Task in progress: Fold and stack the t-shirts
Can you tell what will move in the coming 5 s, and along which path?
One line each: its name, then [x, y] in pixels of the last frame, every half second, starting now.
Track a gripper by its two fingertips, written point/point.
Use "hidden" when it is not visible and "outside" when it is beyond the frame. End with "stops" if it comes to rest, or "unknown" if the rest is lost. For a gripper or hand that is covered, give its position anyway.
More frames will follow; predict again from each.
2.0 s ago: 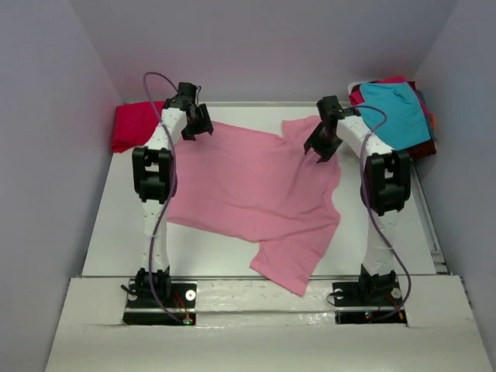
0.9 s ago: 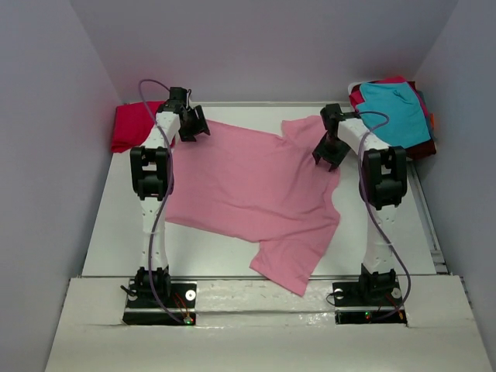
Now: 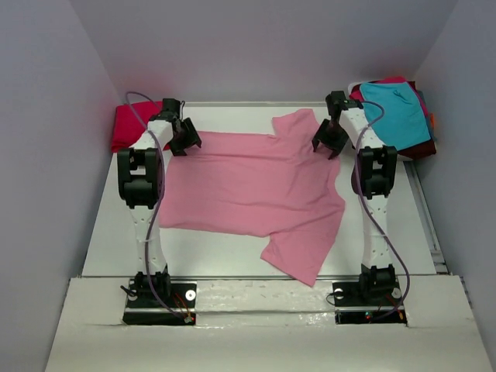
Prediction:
robot's left gripper: [186, 155]/[199, 147] [184, 161]/[198, 153] [183, 161]/[197, 154] [185, 153]/[199, 145] [185, 148]/[201, 140] [183, 146]/[199, 138] [186, 126]/[202, 118] [181, 127]/[197, 119] [169, 122]/[186, 114] [172, 128]/[188, 121] [175, 131]/[191, 124]
robot's right gripper: [318, 151]/[331, 158] [318, 149]/[335, 155] [322, 141]/[339, 148] [321, 140]/[339, 147] [320, 143]/[338, 150] [321, 124]/[340, 133] [310, 114]/[328, 124] [309, 117]/[326, 127] stops

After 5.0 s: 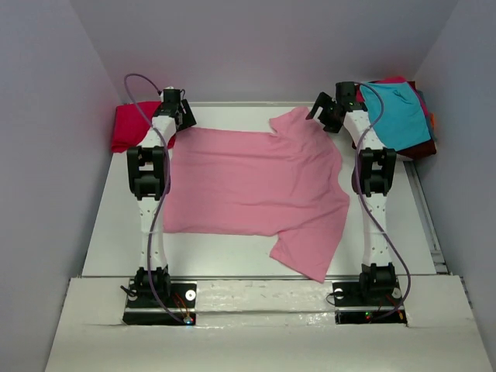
robot's left gripper: [175, 131]/[190, 124] [180, 131]/[195, 125] [175, 133]/[189, 127] [171, 134]/[185, 128] [172, 134]/[182, 130] [178, 132]/[179, 132] [179, 132]/[179, 132] [179, 133]/[179, 133] [179, 131]/[179, 131] [180, 131]/[180, 131] [179, 138]/[179, 138]
robot's right gripper: [307, 118]/[323, 128] [307, 118]/[322, 128] [307, 119]/[321, 128] [310, 119]/[324, 128] [315, 122]/[322, 127] [317, 126]/[319, 128] [318, 128]/[318, 128] [320, 129]/[320, 129] [323, 124]/[323, 124] [325, 125]/[325, 125] [327, 127]/[327, 127]

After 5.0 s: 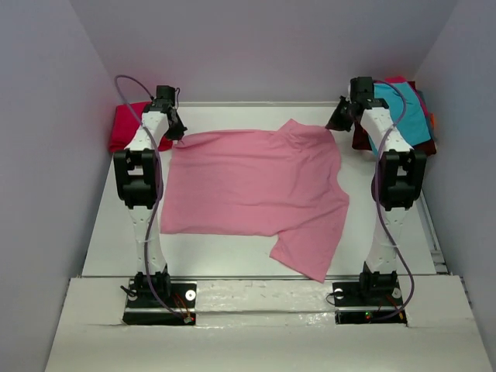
pink t-shirt: [260, 190] [260, 191] [260, 195] [260, 197] [260, 200] [260, 202] stops
robot's left gripper: [179, 139]/[179, 139] [177, 141]/[177, 141] [177, 151]/[177, 151] [175, 152]/[175, 152] [170, 158]/[170, 158] [168, 160]/[168, 160] [170, 165]/[170, 165] [164, 168]/[177, 161] [163, 164]/[176, 156] [164, 155]/[177, 148] [165, 155]/[177, 148]
robot's right gripper: [327, 127]/[327, 127] [328, 130]/[328, 130] [329, 141]/[329, 141] [330, 153]/[330, 153] [332, 162]/[332, 162] [338, 170]/[338, 170] [339, 177]/[339, 177] [338, 183]/[338, 183] [338, 186]/[338, 186] [334, 164]/[344, 171] [330, 151]/[338, 156]

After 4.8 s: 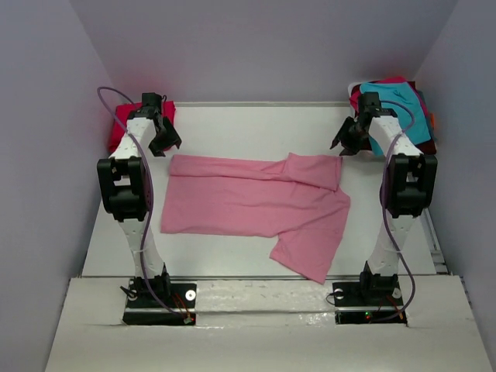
robot's left gripper: [165, 155]/[177, 148] [165, 154]/[177, 147] [165, 154]/[177, 147] [166, 155]/[178, 148] [166, 156]/[179, 149] [167, 156]/[179, 149] [168, 156]/[180, 149] [169, 156]/[181, 149] [170, 159]/[182, 153] [175, 163]/[186, 157] [189, 162]/[201, 157]
robot's right gripper: [332, 148]/[340, 154] [329, 149]/[337, 155] [327, 149]/[335, 155] [322, 154]/[330, 159] [318, 163]/[325, 168] [321, 162]/[321, 162] [325, 161]/[325, 161] [319, 181]/[319, 181] [314, 205]/[314, 205] [310, 215]/[315, 217] [301, 187]/[312, 191]

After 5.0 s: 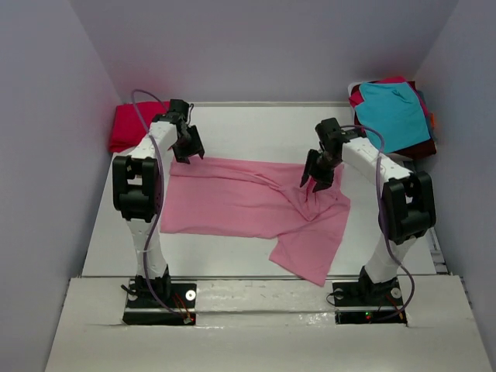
pink t-shirt: [260, 207] [260, 207] [260, 207] [261, 206] [261, 199] [262, 193] [263, 187] stops
robot's left gripper: [189, 162]/[201, 157] [185, 152]/[196, 148] [184, 158]/[195, 154] [182, 164]/[193, 160] [183, 166]/[189, 163] [183, 161]/[187, 159] [182, 153]/[190, 150] [182, 151]/[194, 145] [175, 145]/[188, 140] [176, 149]/[188, 145] [175, 157]/[187, 153]
robot's right gripper: [301, 187]/[312, 191] [309, 164]/[318, 169] [321, 169]/[324, 171] [325, 177]/[325, 177] [323, 173]/[323, 173] [323, 169]/[323, 169] [322, 152]/[322, 153] [322, 146]/[326, 149] [328, 140]/[334, 143] [328, 151]/[331, 152] [325, 158]/[326, 159]

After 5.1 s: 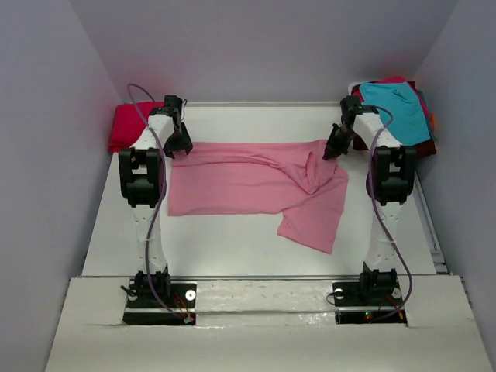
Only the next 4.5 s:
robot's left gripper: [174, 158]/[187, 154] [175, 156]/[188, 152] [176, 160]/[189, 156] [175, 158]/[188, 155] [178, 156]/[191, 153] [178, 169]/[191, 165] [192, 152]/[205, 149] [229, 155]/[241, 154] [223, 158]/[236, 157] [222, 159]/[234, 158]
robot's right gripper: [325, 158]/[326, 159] [325, 158]/[326, 158] [325, 158]/[326, 159] [325, 158]/[326, 158] [325, 158]/[326, 159] [325, 158]/[326, 159] [326, 160]/[327, 161] [304, 166]/[315, 171] [298, 166]/[309, 170] [299, 158]/[306, 161]

